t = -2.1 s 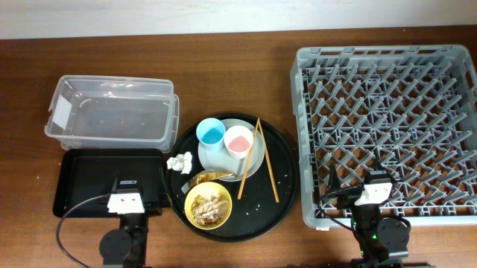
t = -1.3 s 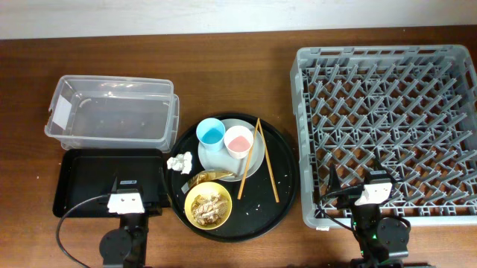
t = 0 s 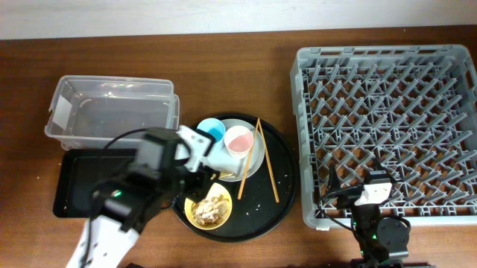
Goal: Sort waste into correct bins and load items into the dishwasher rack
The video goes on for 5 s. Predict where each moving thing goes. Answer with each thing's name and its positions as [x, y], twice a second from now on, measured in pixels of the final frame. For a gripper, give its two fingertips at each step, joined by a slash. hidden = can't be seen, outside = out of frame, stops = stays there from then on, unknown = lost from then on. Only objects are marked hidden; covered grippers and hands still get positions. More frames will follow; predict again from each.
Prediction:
gold wrapper: [208, 179] [209, 178] [212, 174] [215, 170] hidden hidden hidden [93, 114] stops
robot's left gripper: [202, 166]/[218, 174] [200, 167]/[218, 176] [203, 169]/[220, 181] [214, 170]/[214, 171] [190, 113]/[190, 113] [98, 103]/[113, 103] [69, 101]/[113, 94] [141, 158]/[178, 155] [170, 165]/[202, 162] [162, 162]/[192, 158] [168, 165]/[194, 162]

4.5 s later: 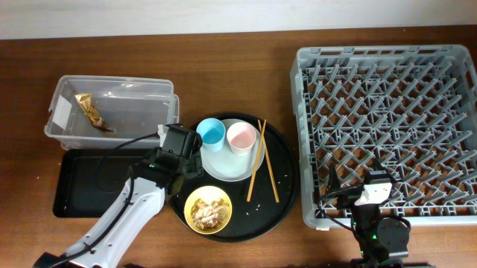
crumpled white tissue: hidden hidden hidden [184, 167] hidden hidden hidden [150, 121] stops
robot's left gripper: [162, 162]/[192, 159] [168, 165]/[194, 161] [180, 155]/[183, 155] [169, 175]/[199, 169] [171, 171]/[200, 166] [183, 151]/[183, 151] [132, 102]/[161, 94] [191, 178]/[228, 183] [228, 220]/[232, 221] [219, 218]/[228, 220] [213, 215]/[221, 217]

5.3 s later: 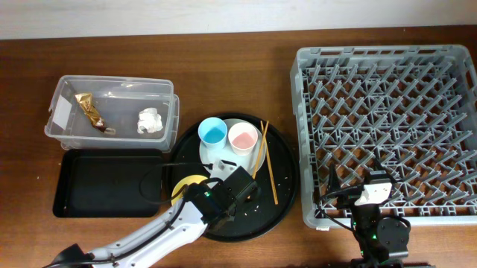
yellow bowl: [195, 198] [196, 198] [197, 197] [160, 180] [123, 163] [102, 157] [110, 158] [131, 156] [152, 154] [192, 180] [208, 197]
food scraps: hidden hidden hidden hidden [103, 160] [99, 178] [99, 190] [101, 189] stops
robot's left gripper: [210, 197]/[219, 199] [216, 199]/[221, 200] [218, 200]/[218, 200] [219, 185]/[219, 185] [143, 151]/[143, 151] [92, 155]/[92, 155] [93, 154]/[93, 154] [93, 149]/[93, 149] [124, 147]/[124, 147] [212, 172]/[212, 172] [208, 196]/[230, 195]

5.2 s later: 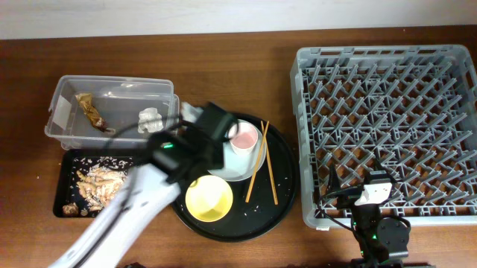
wooden chopstick: [257, 162] [257, 162] [257, 162] [257, 162] [257, 162] [257, 162] [258, 162] [277, 148] [313, 121] [319, 120] [314, 128]
robot's left gripper: [191, 157]/[215, 155] [94, 147]/[139, 125] stops
robot's right gripper: [332, 164]/[371, 160] [329, 149]/[369, 137] [256, 159]/[275, 159] [250, 169]/[260, 171] [251, 188]/[261, 190] [253, 186]/[261, 187] [252, 189]/[258, 189] [256, 184]/[256, 184] [332, 148]/[333, 148] [312, 146]/[318, 146] [292, 140]/[299, 139]

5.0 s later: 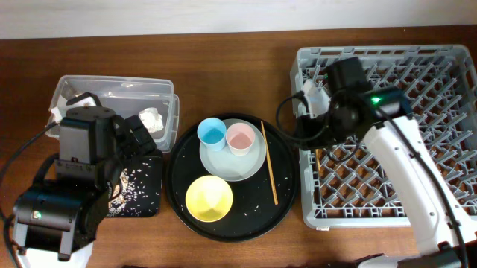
wooden chopstick: [269, 163] [269, 163] [269, 163] [277, 158] [305, 122] [314, 125] stops
blue cup: [212, 133] [212, 133] [212, 133] [212, 132] [212, 132] [212, 132] [212, 132] [212, 132] [212, 132] [211, 128] [210, 116]
robot's left gripper: [94, 146]/[139, 125] [94, 146]/[139, 125] [94, 146]/[139, 125] [94, 147]/[139, 125] [94, 146]/[139, 125] [94, 146]/[139, 125] [94, 146]/[139, 125] [95, 138]/[139, 116] [166, 138]/[187, 129] [197, 132]/[210, 127] [199, 137]/[205, 135]
robot's right gripper: [292, 140]/[299, 139] [271, 159]/[276, 157] [267, 170]/[272, 168] [270, 165]/[270, 164] [314, 124]/[315, 124] [309, 128]/[318, 128] [295, 119]/[312, 119] [286, 119]/[320, 119] stops

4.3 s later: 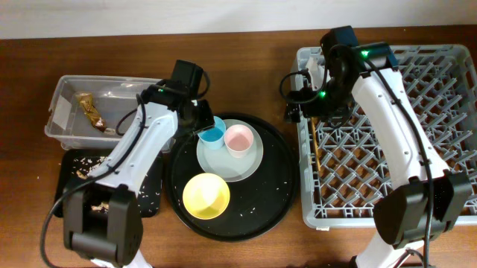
blue cup: [212, 132] [210, 120] [209, 108] [213, 97] [230, 103] [241, 107] [243, 108] [244, 109] [307, 82] [348, 71] [340, 88]
robot's left gripper: [196, 127]/[210, 122] [199, 135]/[207, 132] [200, 127]/[200, 127] [200, 97]/[200, 97] [210, 98]/[210, 98] [229, 104]/[229, 104] [233, 106]/[233, 106] [236, 116]/[237, 116] [178, 104]/[193, 96] [134, 116]/[167, 110] [124, 117]/[160, 112]
robot's right gripper: [286, 120]/[320, 120] [286, 120]/[320, 120] [286, 120]/[320, 120] [286, 119]/[319, 119] [265, 114]/[262, 104] [250, 122]/[245, 113] [249, 120]/[244, 110] [250, 116]/[246, 106] [299, 80]/[306, 77] [346, 75]/[362, 77] [328, 80]/[356, 82]

